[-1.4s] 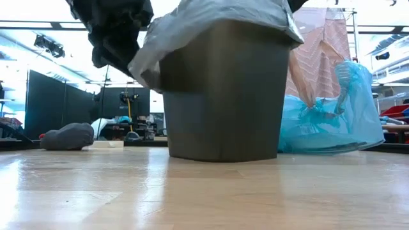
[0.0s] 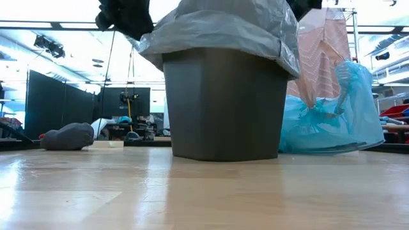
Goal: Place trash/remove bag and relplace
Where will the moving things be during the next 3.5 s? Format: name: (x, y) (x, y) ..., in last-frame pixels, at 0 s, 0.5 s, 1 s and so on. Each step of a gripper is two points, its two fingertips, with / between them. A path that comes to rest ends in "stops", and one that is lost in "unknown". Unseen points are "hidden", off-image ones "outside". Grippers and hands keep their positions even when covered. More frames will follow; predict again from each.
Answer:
robot's left gripper: (154, 46)/(159, 43) (153, 51)/(159, 42) (132, 59)/(136, 53) outside outside (108, 12)/outside (98, 56)/(89, 38) (96, 63)/(91, 51)
robot's right gripper: (261, 42)/(254, 52) (274, 11)/(266, 24) (287, 7)/(278, 25) outside outside outside outside (358, 35)/(338, 48)

